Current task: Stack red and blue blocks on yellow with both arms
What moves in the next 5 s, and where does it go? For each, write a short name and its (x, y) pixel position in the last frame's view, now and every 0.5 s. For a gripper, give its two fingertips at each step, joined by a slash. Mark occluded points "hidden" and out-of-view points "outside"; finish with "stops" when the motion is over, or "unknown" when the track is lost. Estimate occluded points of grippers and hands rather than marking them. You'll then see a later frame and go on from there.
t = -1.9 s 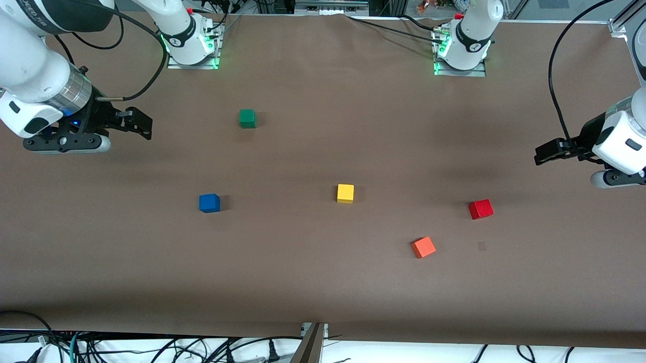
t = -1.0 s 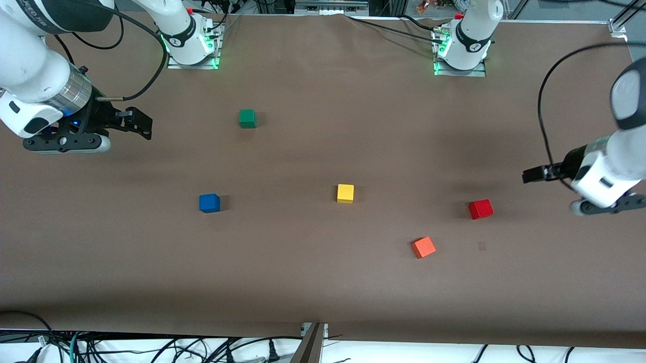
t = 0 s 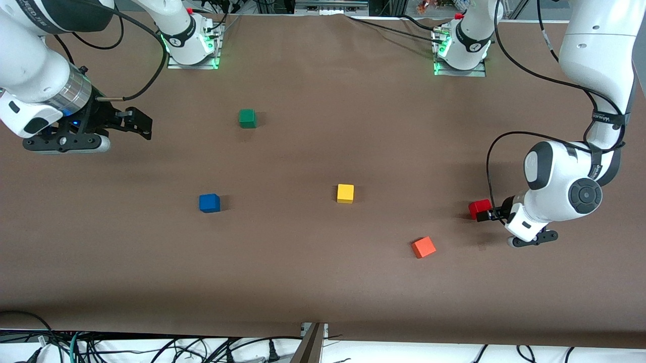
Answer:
red block: (480, 209) (480, 209) (478, 209) (471, 214) (418, 207) hidden (348, 189) stops
robot's left gripper: (479, 218)/(505, 213) (478, 221)/(502, 215) (478, 218)/(498, 214) (470, 224)/(485, 221) (416, 216)/(434, 217) (356, 195)/(373, 196) (343, 189)/(359, 191) (342, 196)/(359, 198) (339, 197)/(355, 199) (338, 198)/(354, 200) (339, 206)/(367, 209)
robot's right gripper: (109, 137)/(148, 136) (109, 137)/(148, 136) (109, 137)/(148, 136) (109, 137)/(148, 136) (110, 138)/(149, 137) (115, 141)/(154, 140) (131, 151)/(167, 146) (165, 187)/(196, 182) (189, 202)/(215, 198) (198, 201)/(218, 198) (205, 201)/(221, 199)

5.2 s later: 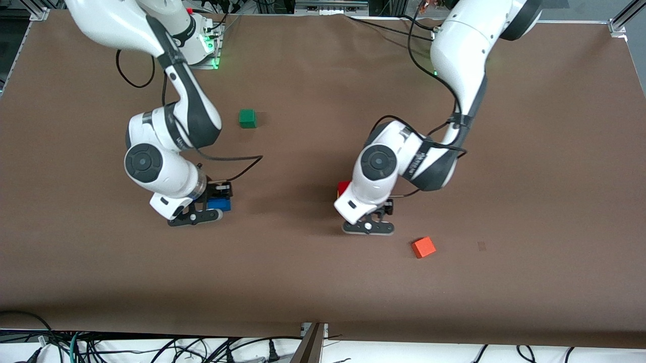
blue block: (219, 202) (272, 179) (322, 168) (348, 174) (347, 179) stops
robot's left gripper: (347, 213)/(376, 214) (414, 244)/(449, 242) (517, 225)/(559, 224) (557, 215)/(600, 211) (573, 192)/(613, 186) (564, 172)/(604, 167) (551, 160)/(589, 155) (548, 161)/(586, 156) (553, 163)/(591, 158) stops
robot's right gripper: (209, 199)/(226, 196) (263, 175)/(281, 174) (317, 168)/(335, 169) (343, 168)/(360, 169) (338, 173)/(355, 173) (338, 177)/(355, 177) (334, 177)/(360, 177) (314, 169)/(346, 171) (224, 151)/(261, 151) (134, 118)/(171, 117) (123, 114)/(162, 112)

